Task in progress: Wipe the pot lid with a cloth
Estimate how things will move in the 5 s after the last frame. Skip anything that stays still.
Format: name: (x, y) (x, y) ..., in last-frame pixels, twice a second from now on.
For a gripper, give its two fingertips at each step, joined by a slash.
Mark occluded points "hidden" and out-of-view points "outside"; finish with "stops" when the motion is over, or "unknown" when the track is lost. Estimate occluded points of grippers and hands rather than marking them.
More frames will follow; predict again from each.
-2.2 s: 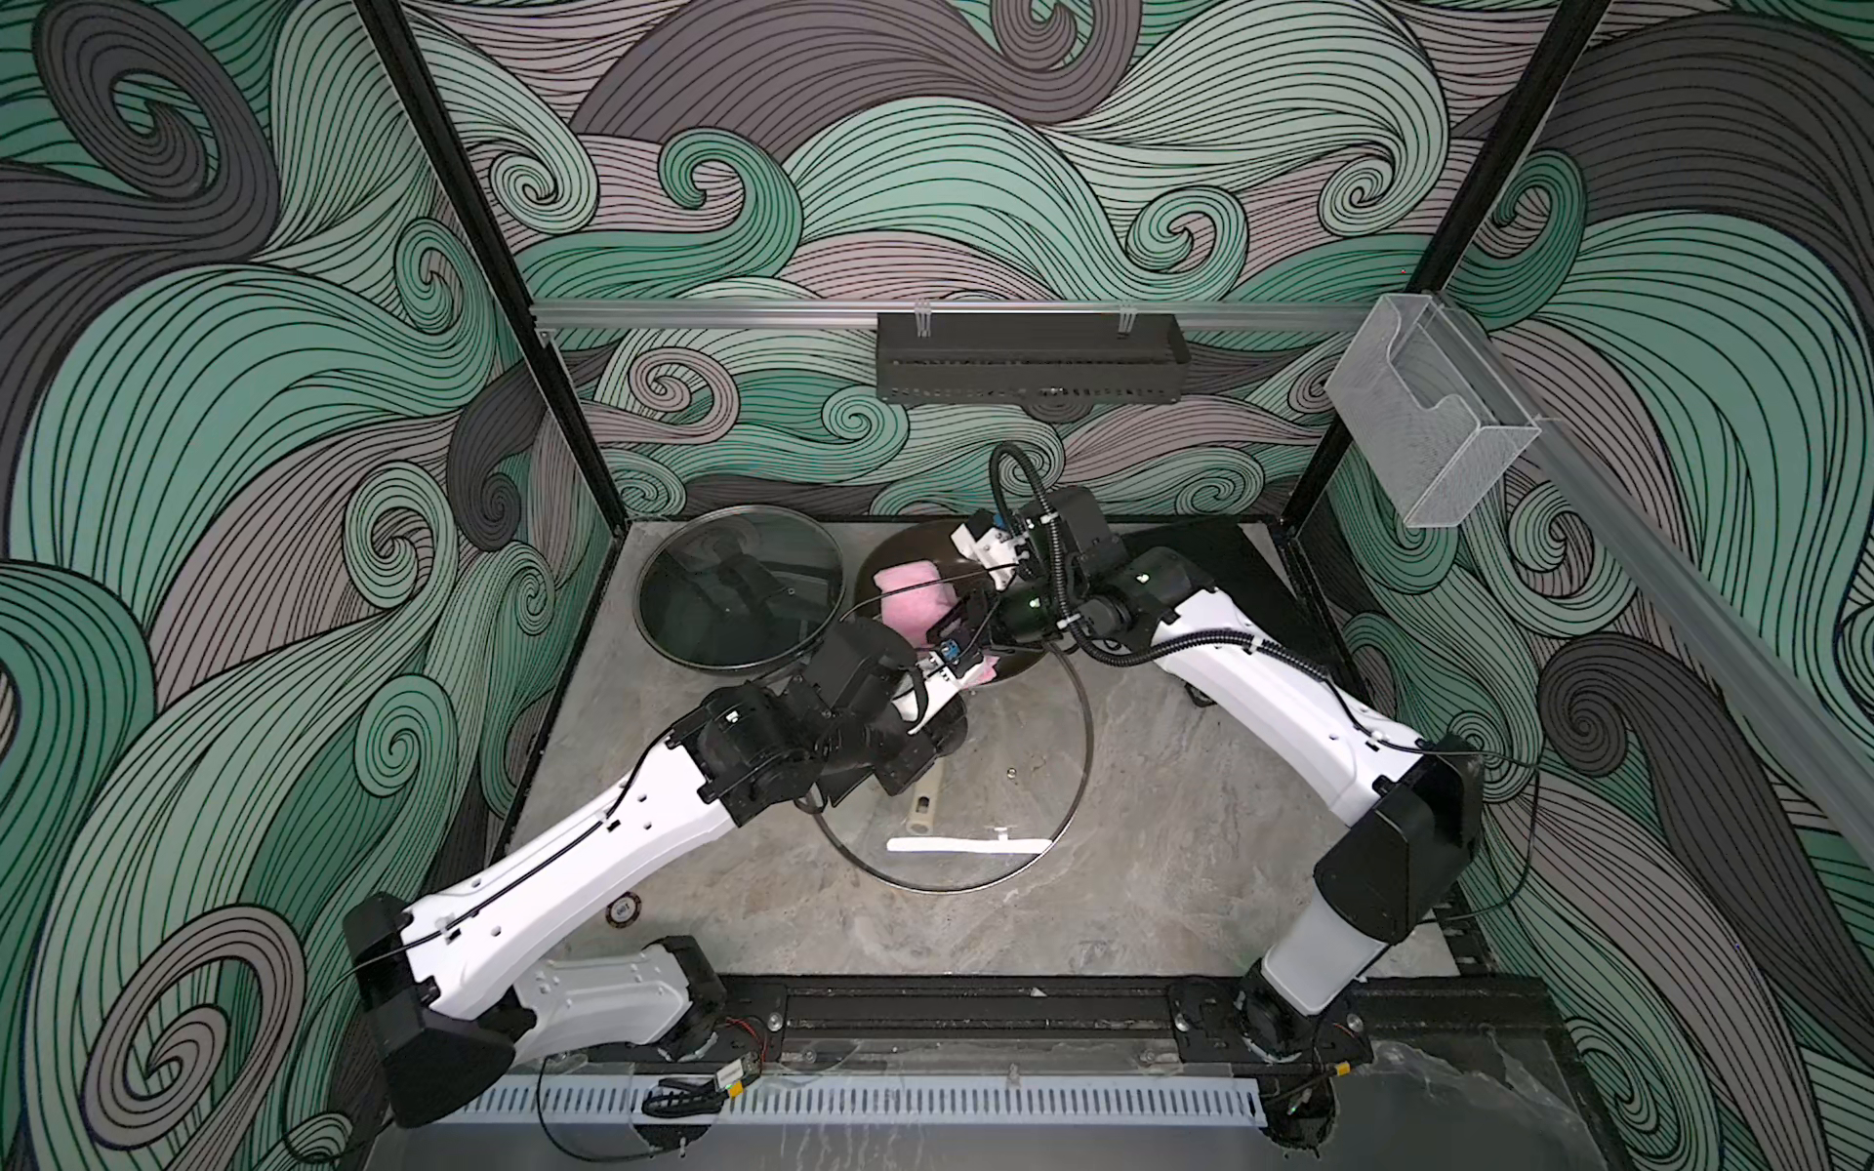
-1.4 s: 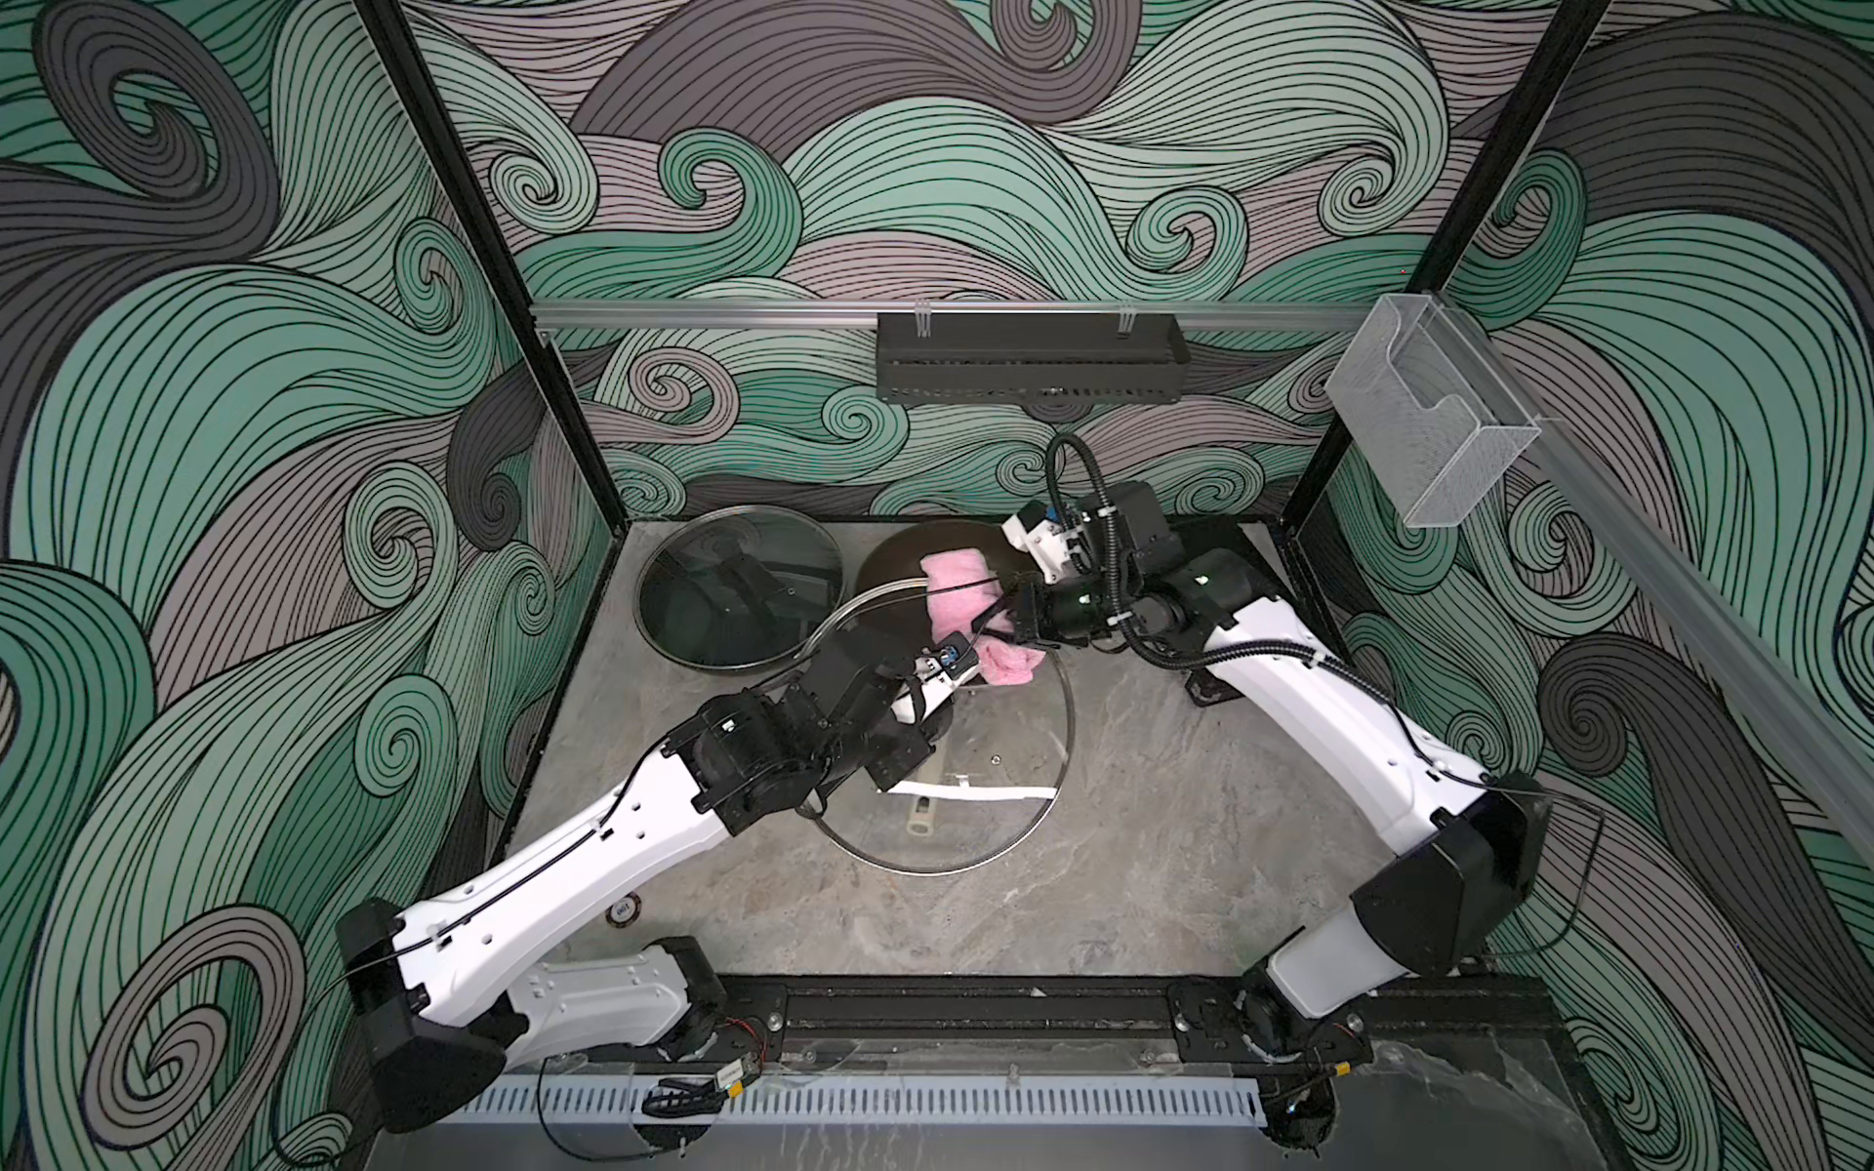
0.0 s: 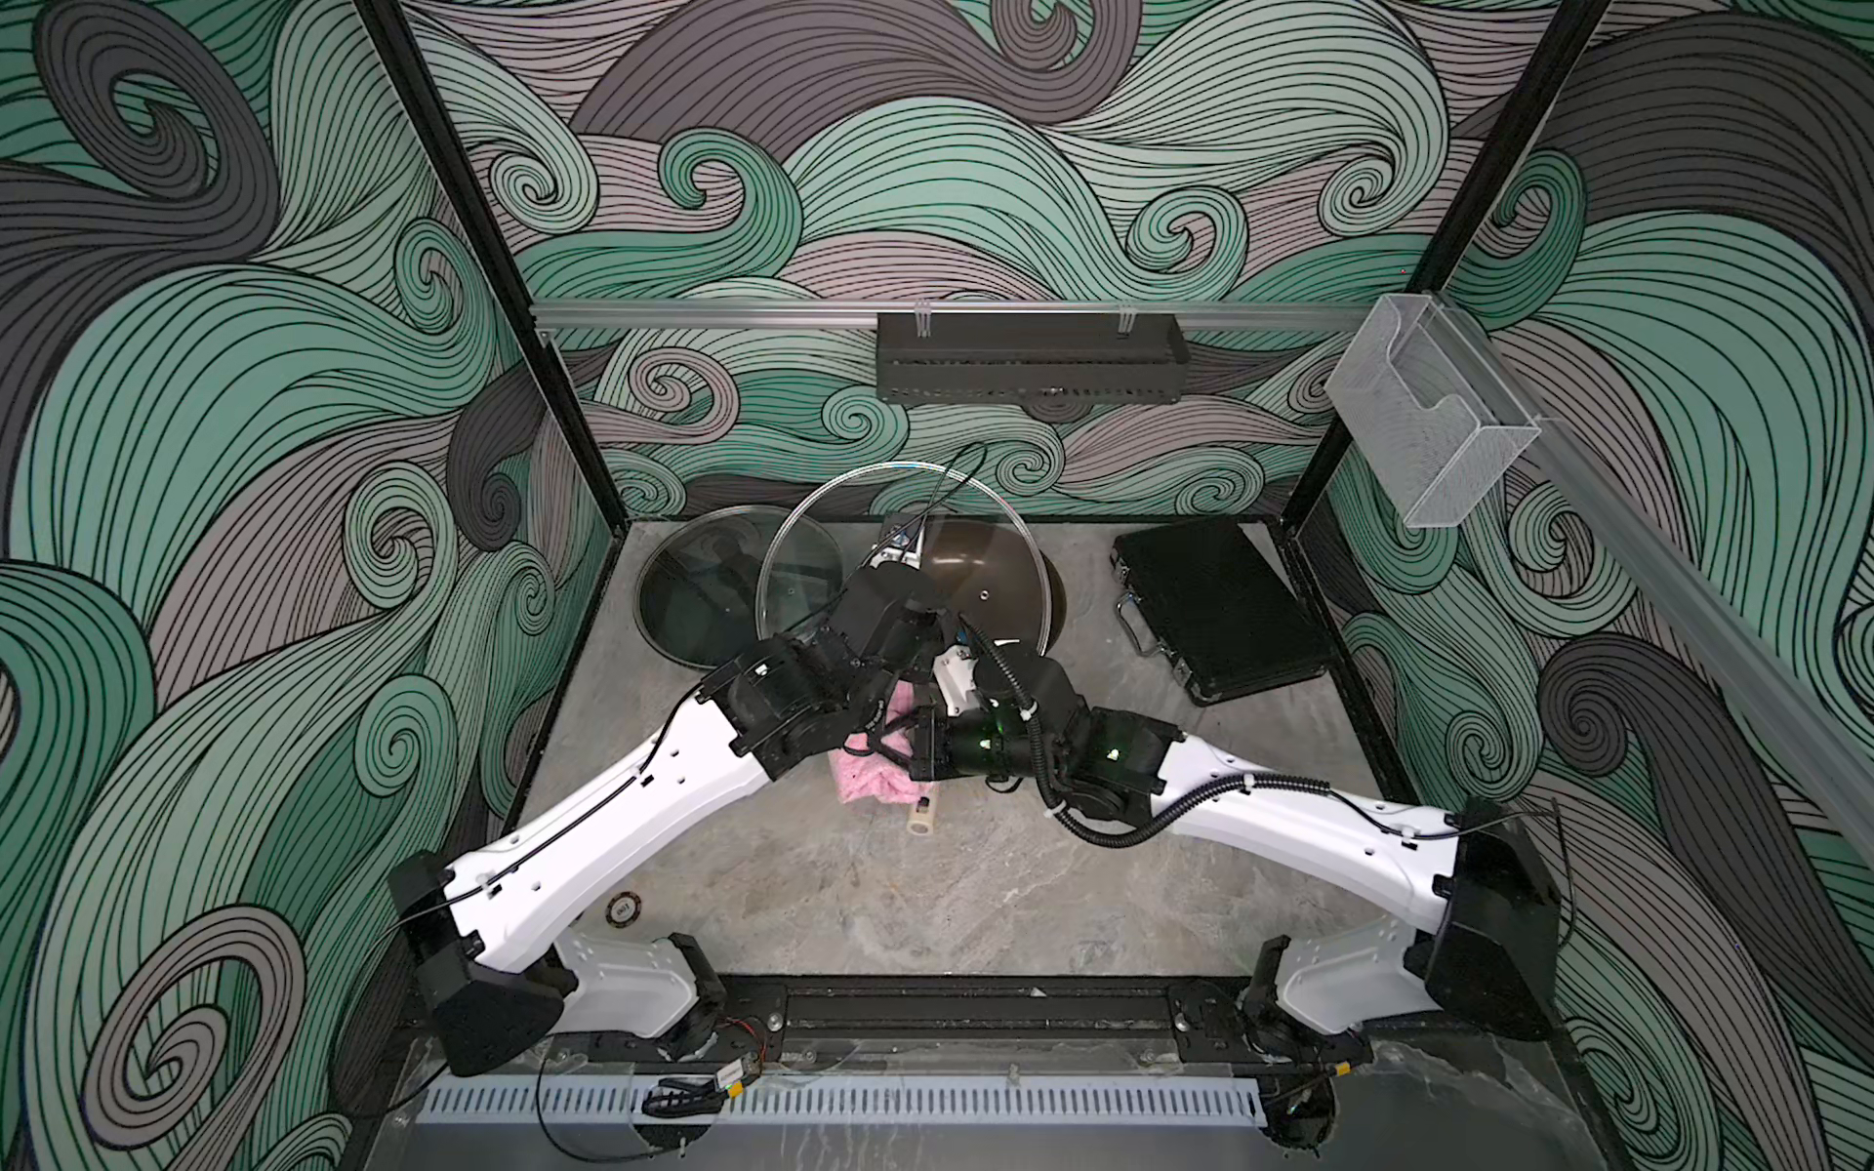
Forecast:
steel-rimmed glass lid: (905, 594) (907, 604) (914, 641) (931, 630) (954, 591) (962, 581) (959, 591) (957, 597) (961, 599) (970, 601) (977, 602)
pink cloth: (879, 747) (913, 710) (1034, 633) (1121, 607) (1127, 675) (1127, 741) (1120, 747) stops
robot's left gripper: (889, 598)/(916, 605) (889, 595)/(917, 601) (906, 640)/(931, 652) (882, 610)/(907, 614) (923, 573)/(946, 574) (955, 539)/(976, 542) (944, 559)/(963, 562) (944, 568)/(963, 572) (948, 569)/(967, 573) (971, 574)/(990, 580) (965, 571)/(984, 578)
robot's right gripper: (872, 738)/(875, 738) (889, 713)/(892, 713) (1029, 609)/(1031, 611) (1117, 623)/(1119, 625) (1133, 675)/(1136, 677) (1132, 743)/(1135, 745) (1125, 747)/(1128, 749) stops

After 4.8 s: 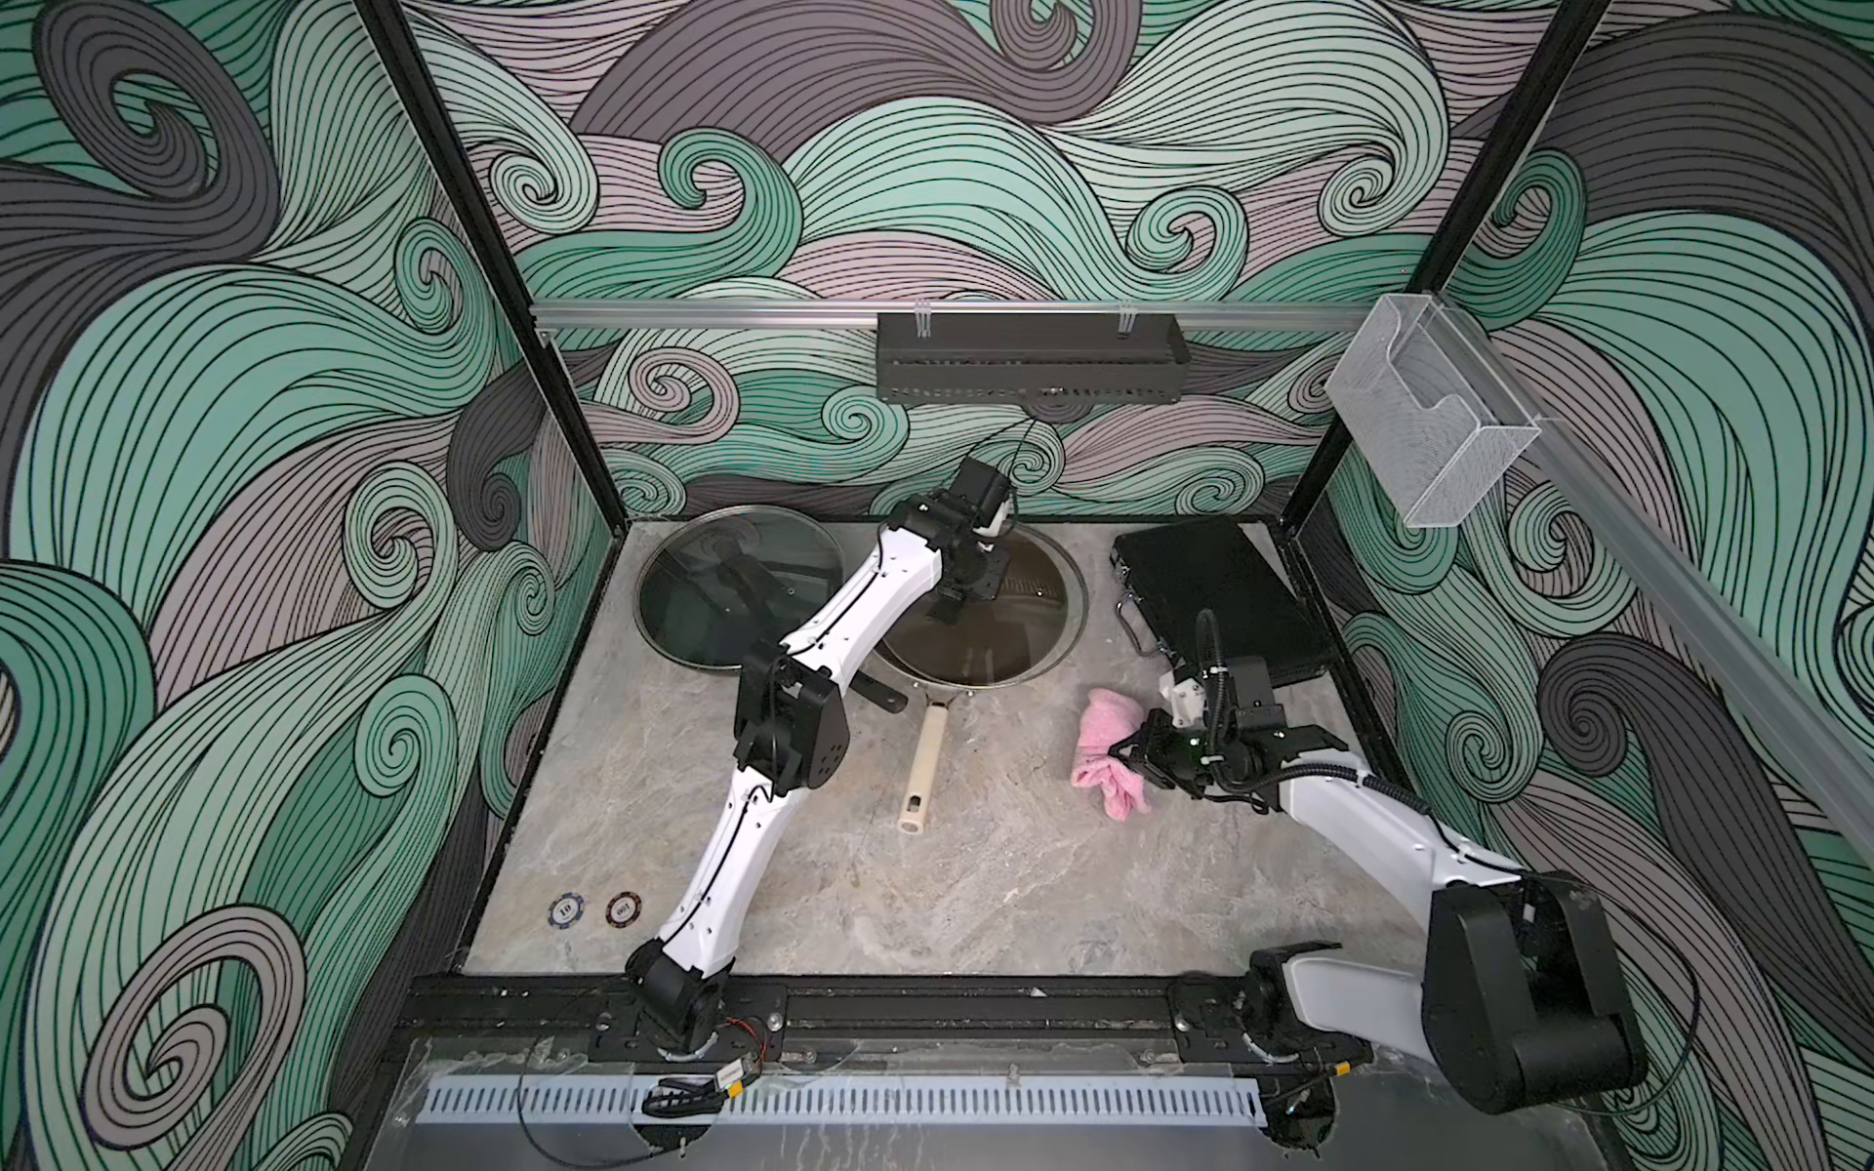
pink cloth: (1110, 749) (1110, 749) (1107, 747) (1107, 747) (1098, 742) (1090, 737) (1083, 735) stops
robot's left gripper: (971, 574)/(989, 581) (961, 568)/(980, 575) (957, 571)/(976, 579) (954, 565)/(982, 575) (919, 525)/(952, 534) (723, 529)/(770, 523) (714, 567)/(760, 559) (712, 545)/(753, 532) (722, 559)/(762, 546) (716, 575)/(754, 564) (705, 600)/(740, 592)
robot's right gripper: (1112, 753)/(1115, 755) (1112, 753)/(1115, 755) (1111, 751)/(1114, 753) (1111, 751)/(1114, 753) (1109, 751)/(1112, 753) (1094, 738)/(1097, 740) (1086, 738)/(1090, 740) (1080, 730)/(1083, 732) stops

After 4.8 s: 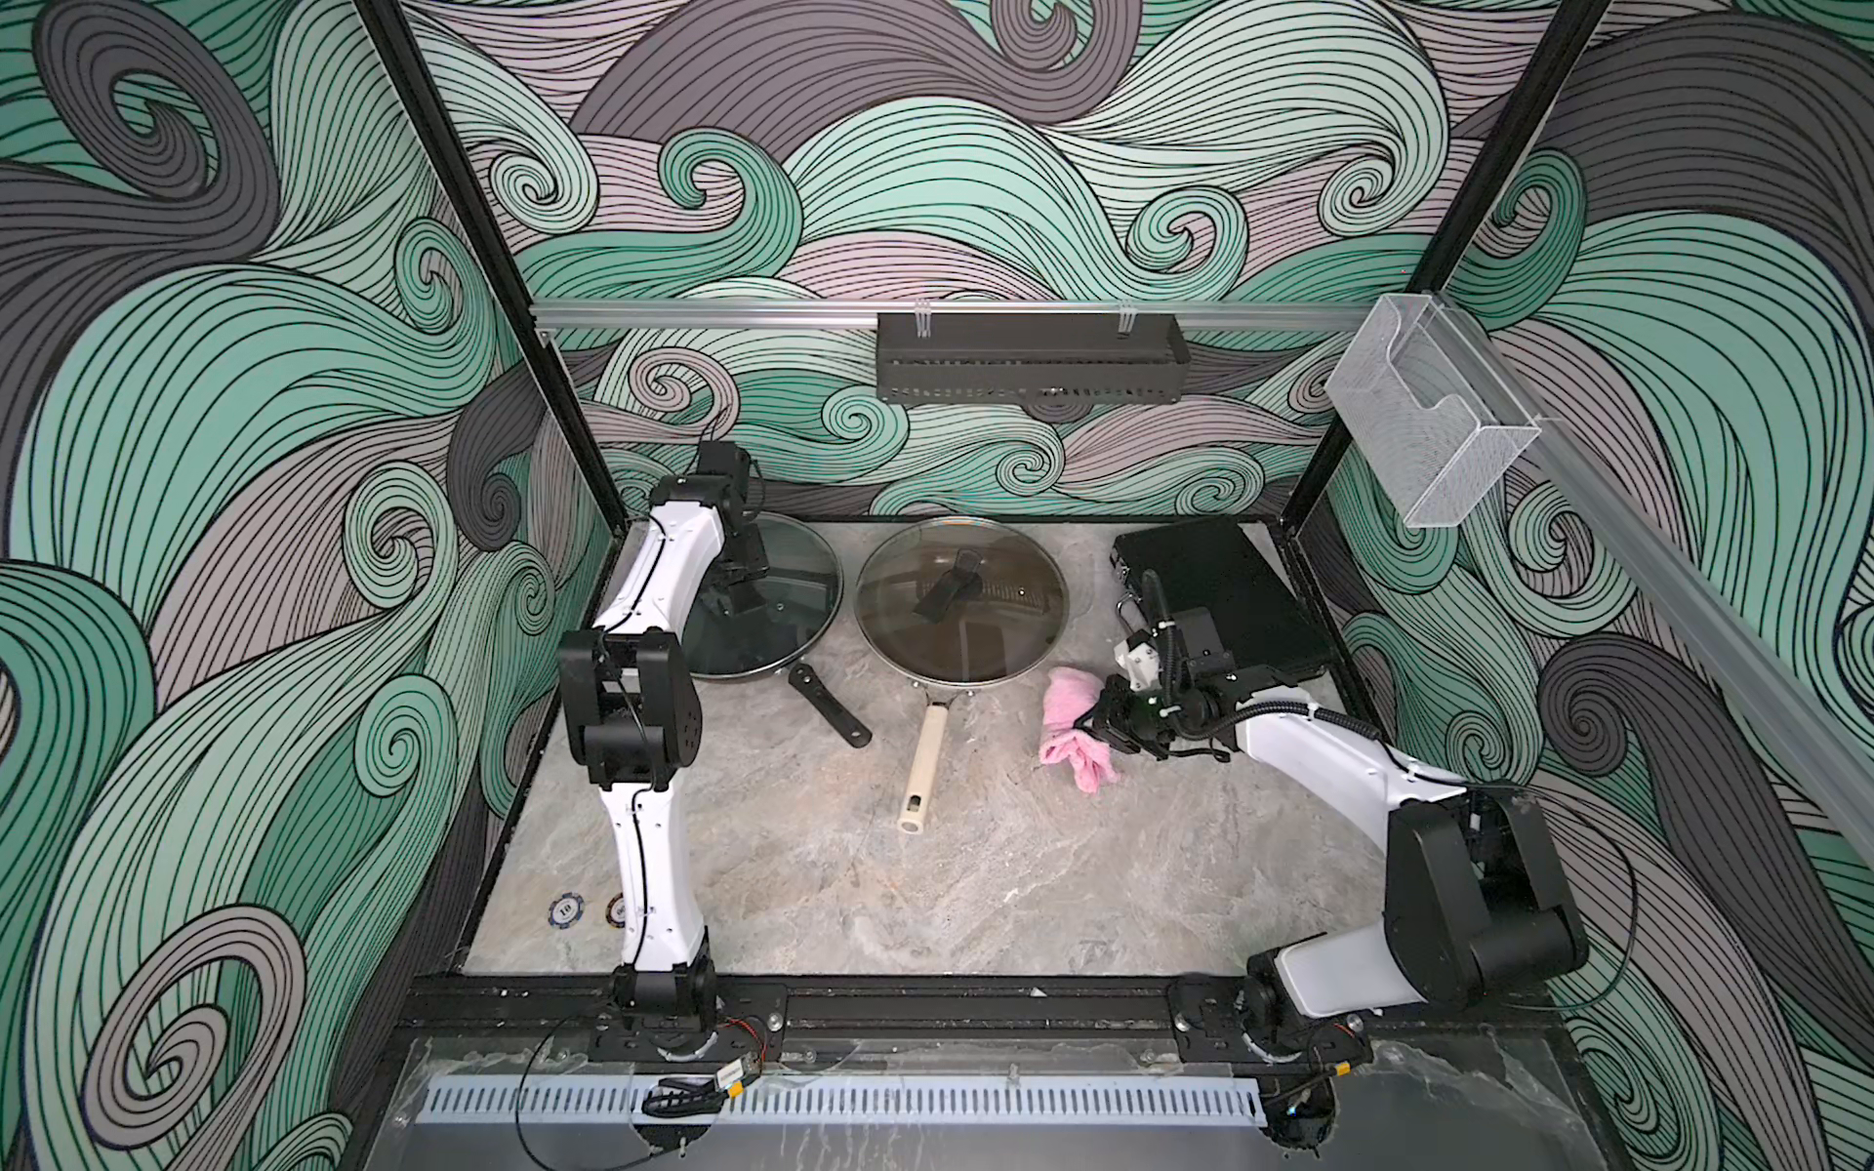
grey-rimmed glass lid: (738, 594) (735, 600) (735, 600) (735, 600) (735, 600) (735, 600) (734, 601) (733, 601) (738, 594) (750, 573) (780, 574)
pink cloth: (1075, 726) (1072, 726) (1072, 728) (1072, 729) (1072, 729) (1070, 727) (1067, 725) (1065, 722) (1063, 719) (1067, 699) (1060, 665)
robot's left gripper: (711, 586)/(746, 577) (701, 602)/(739, 595) (700, 576)/(737, 569) (708, 583)/(740, 577) (717, 582)/(737, 578) (717, 581)/(737, 578) (716, 580)/(737, 578) (715, 584)/(736, 583) (720, 577)/(742, 577) (726, 549)/(748, 547) (745, 557)/(766, 552)
robot's right gripper: (1077, 728)/(1080, 730) (1075, 725)/(1078, 727) (1074, 727)/(1077, 729) (1072, 730)/(1075, 732) (1072, 730)/(1075, 731) (1071, 727)/(1074, 729) (1069, 726)/(1072, 728) (1064, 724)/(1067, 726) (1063, 722)/(1066, 724) (1068, 703)/(1071, 705) (1065, 671)/(1068, 672)

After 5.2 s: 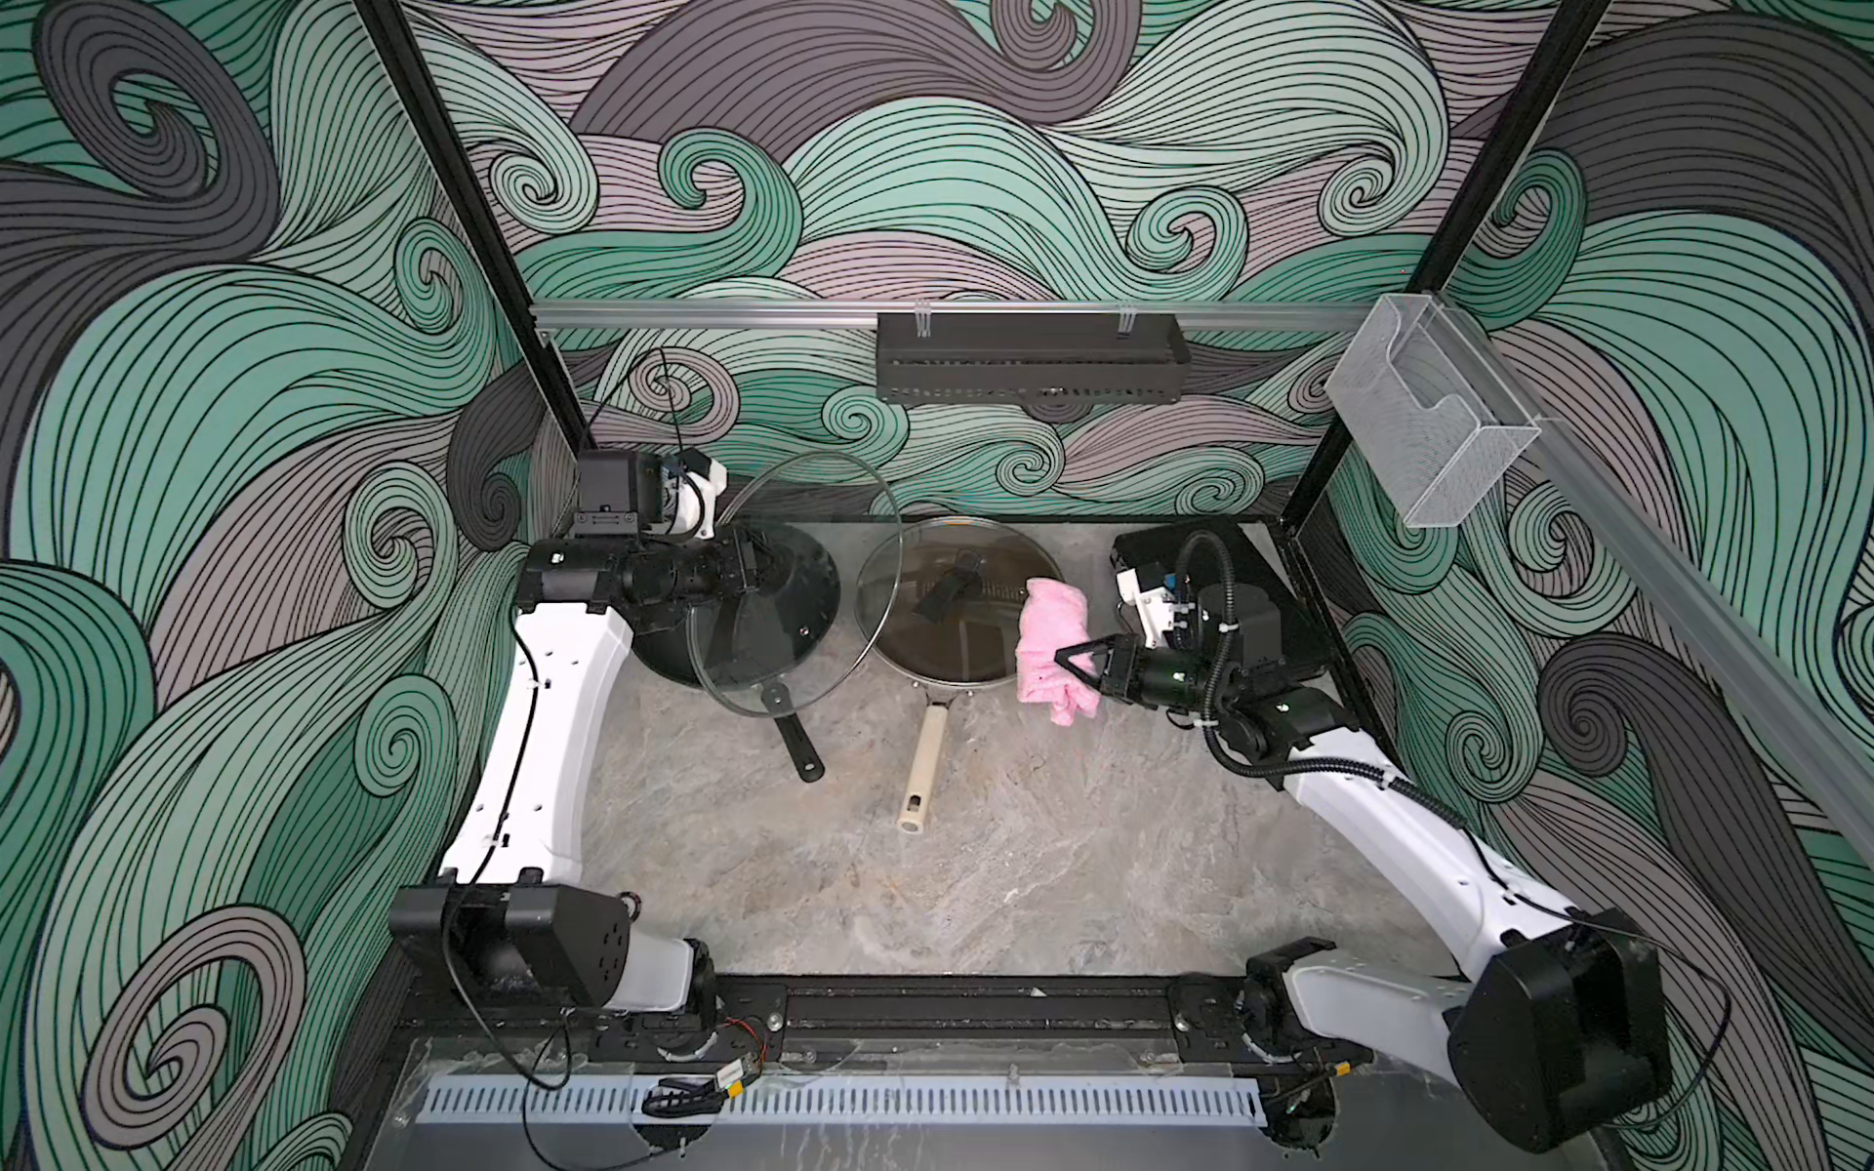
grey-rimmed glass lid: (796, 583) (840, 594) (864, 602) (881, 601) (898, 588) (902, 567) (908, 559) (922, 567) stops
pink cloth: (1054, 650) (981, 603) (939, 575) (941, 560) (914, 557) (914, 597) (940, 586) (934, 532) (927, 575) (997, 524) (933, 482)
robot's left gripper: (758, 566)/(778, 560) (798, 578)/(816, 571) (817, 587)/(834, 579) (842, 593)/(858, 586) (865, 571)/(881, 564) (863, 552)/(880, 543) (860, 549)/(877, 541) (875, 558)/(892, 550) (872, 553)/(889, 545) (877, 556)/(895, 548) (888, 556)/(905, 549)
robot's right gripper: (1057, 657)/(1059, 658) (985, 611)/(986, 612) (930, 582)/(930, 582) (941, 568)/(942, 568) (892, 536)/(892, 537) (876, 631)/(876, 631) (960, 595)/(960, 594) (920, 532)/(921, 533) (916, 603)/(917, 603) (994, 533)/(994, 533) (921, 482)/(922, 482)

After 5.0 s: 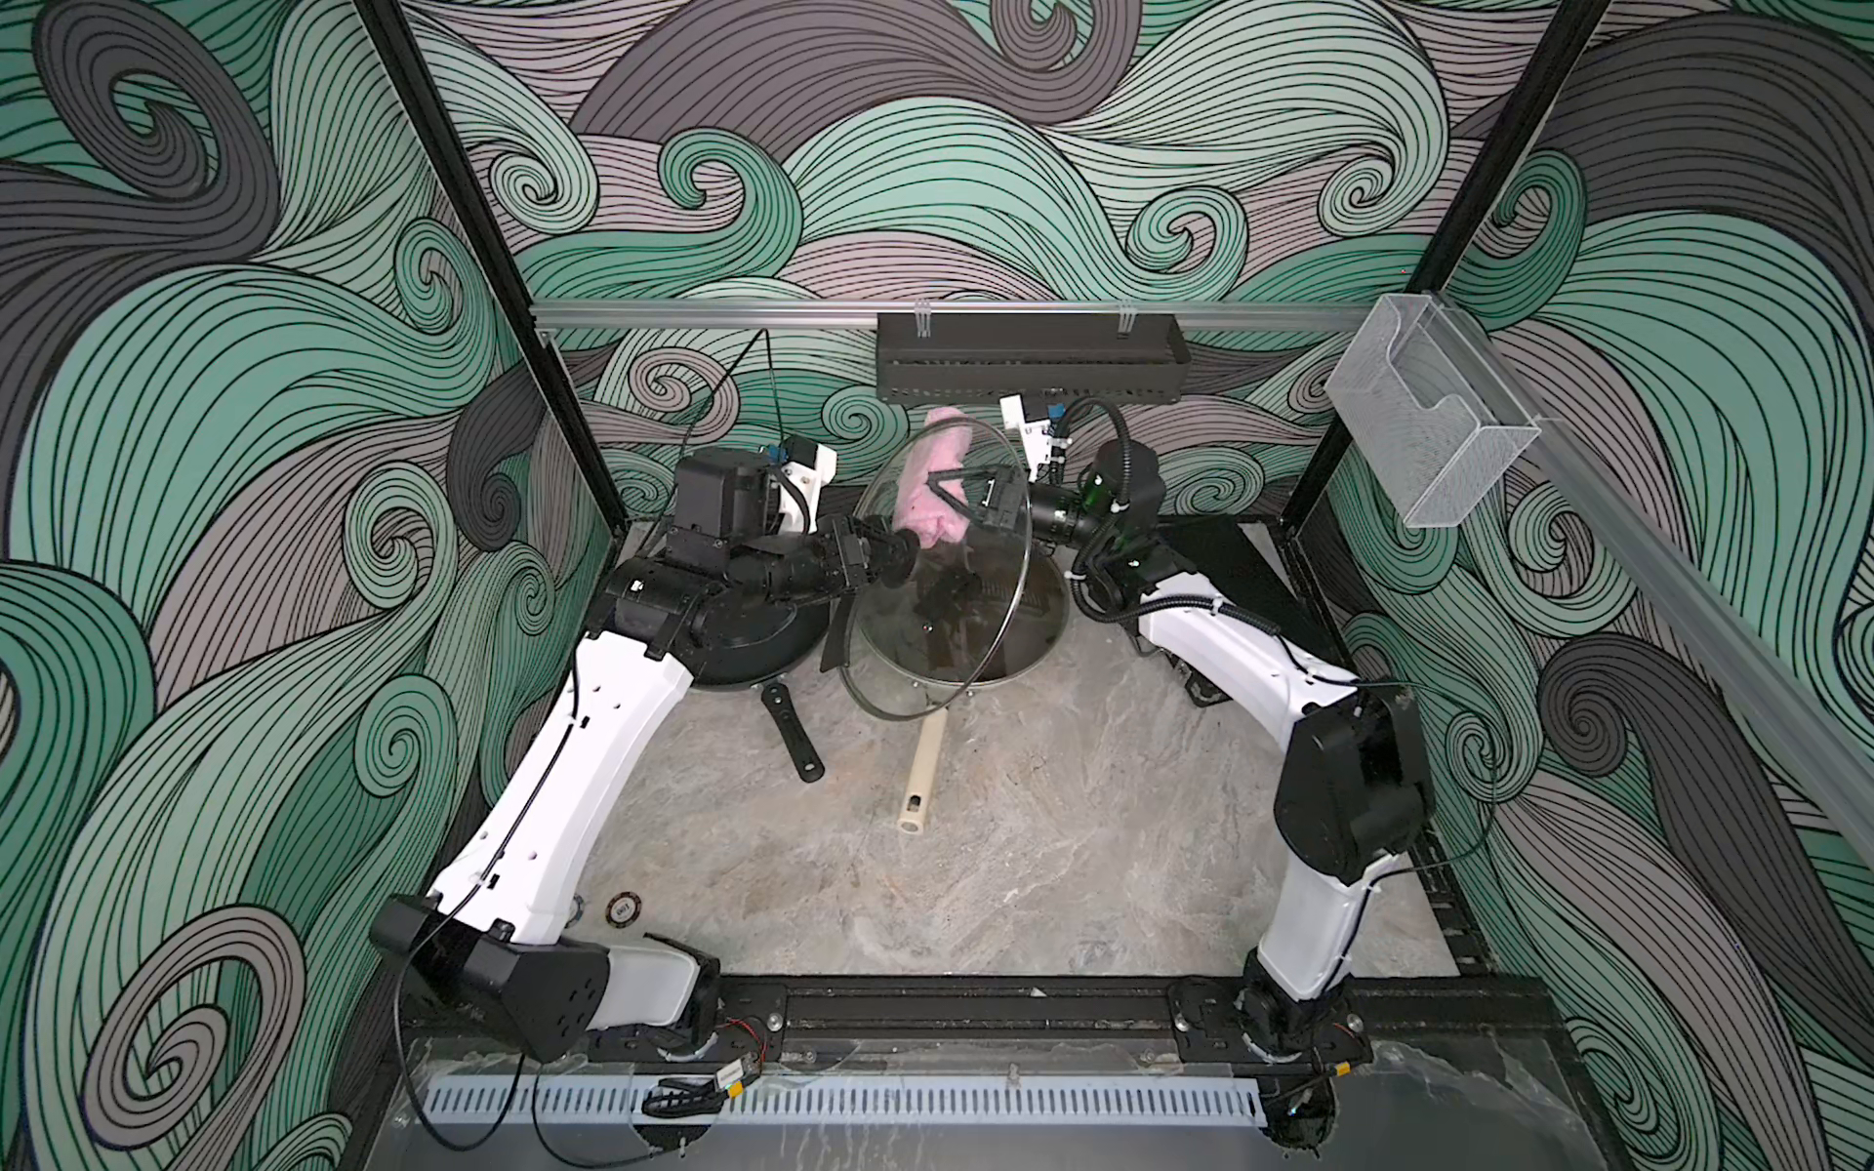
pink cloth: (937, 480) (881, 520) (878, 597) (935, 595) (939, 529) (931, 509) (923, 581) (988, 506) (916, 473) (874, 553) (896, 612)
robot's right gripper: (927, 481)/(928, 481) (866, 526)/(867, 526) (858, 611)/(858, 612) (924, 615)/(924, 615) (967, 516)/(967, 516) (893, 511)/(893, 512) (912, 592)/(912, 593) (994, 512)/(994, 512) (905, 472)/(905, 473) (850, 541)/(851, 542) (887, 610)/(887, 611)

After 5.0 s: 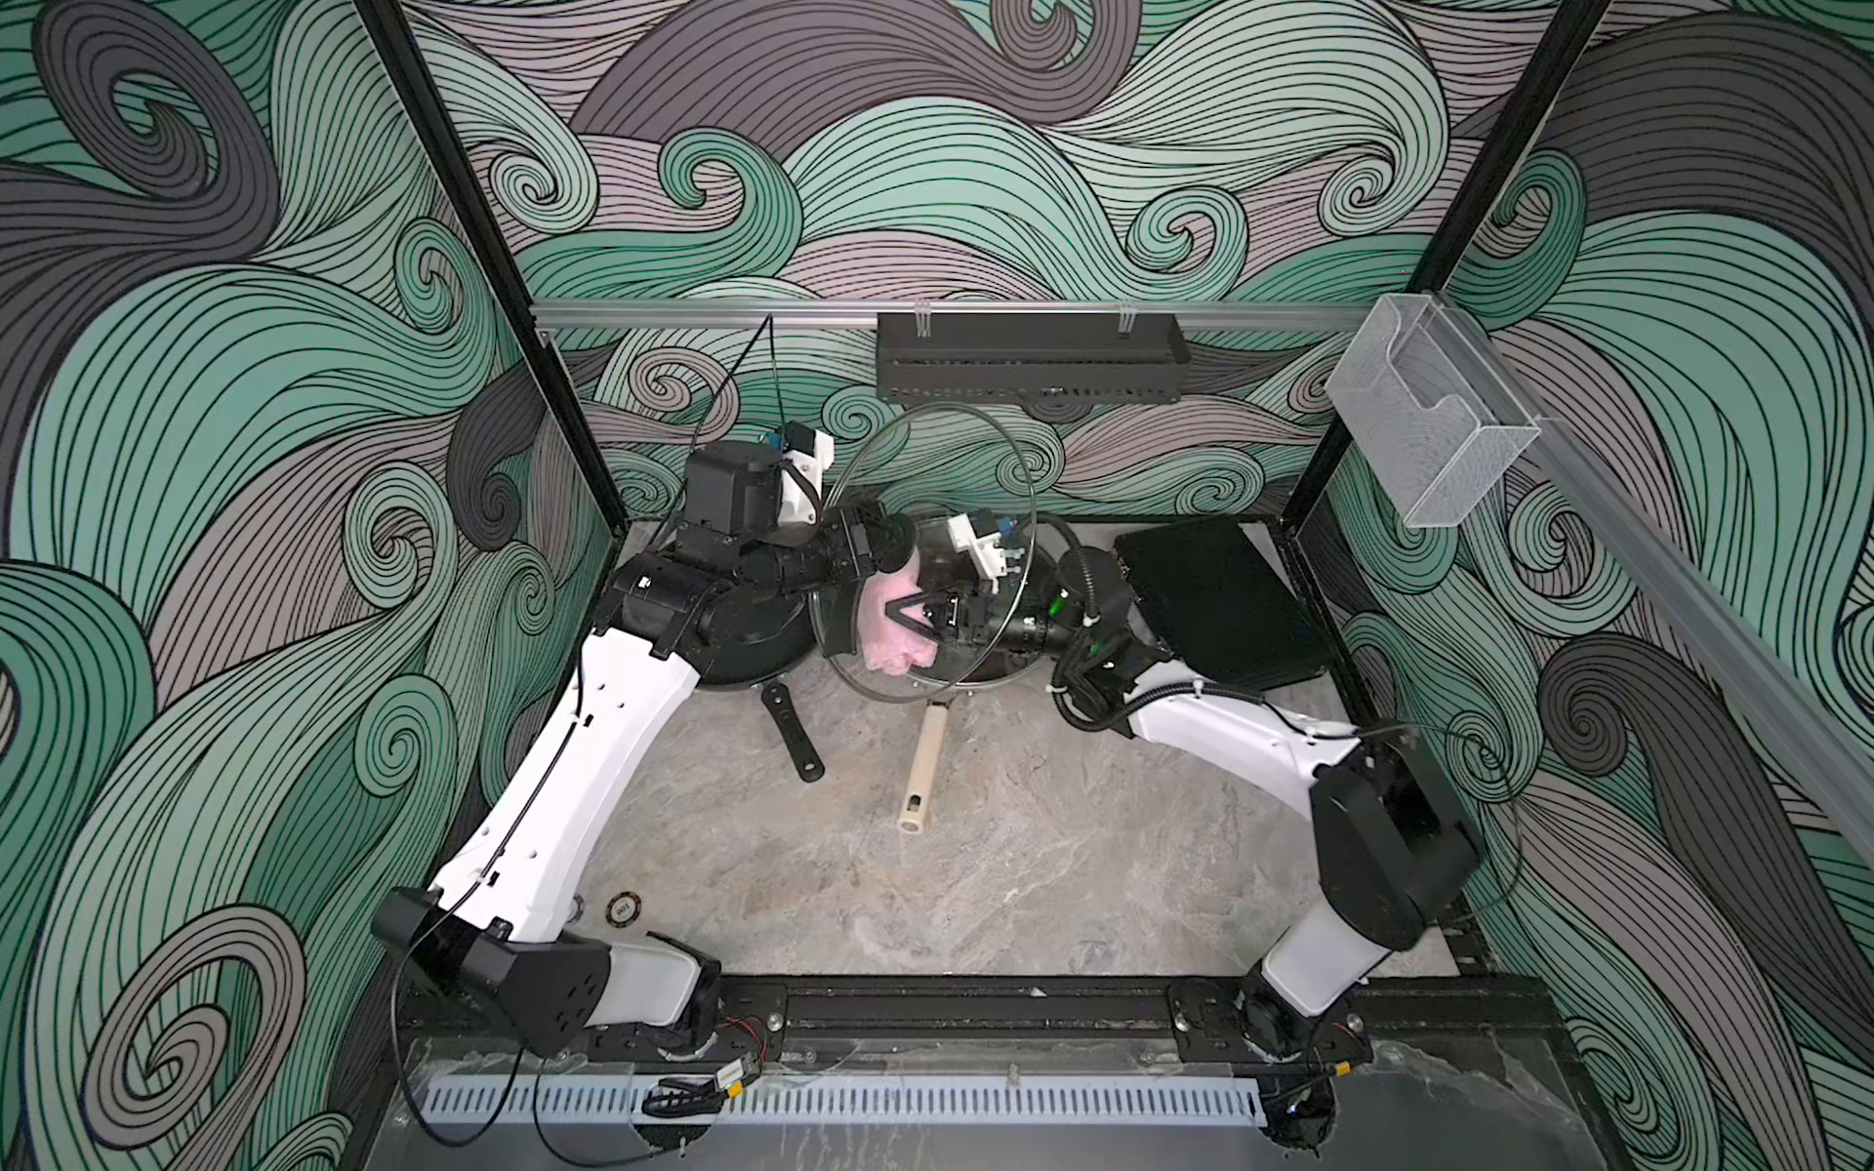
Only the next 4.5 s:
grey-rimmed glass lid: (928, 550) (907, 583) (898, 621) (903, 643) (911, 661) (919, 694) (919, 673) (932, 628) (945, 580) (935, 610)
pink cloth: (896, 612) (1032, 579) (1024, 620) (979, 683) (967, 666) (949, 587) (997, 633) (980, 716) (888, 718) (974, 676)
robot's left gripper: (881, 540)/(900, 534) (875, 560)/(895, 556) (861, 598)/(884, 598) (884, 624)/(907, 631) (893, 631)/(916, 641) (905, 666)/(926, 681) (893, 658)/(915, 672) (917, 598)/(942, 607) (927, 570)/(953, 572) (914, 590)/(940, 594)
robot's right gripper: (887, 610)/(887, 611) (1040, 589)/(1041, 589) (1033, 616)/(1036, 616) (953, 726)/(957, 725) (972, 671)/(976, 671) (941, 591)/(945, 591) (1002, 624)/(1006, 624) (981, 724)/(984, 724) (886, 715)/(890, 716) (965, 684)/(968, 685)

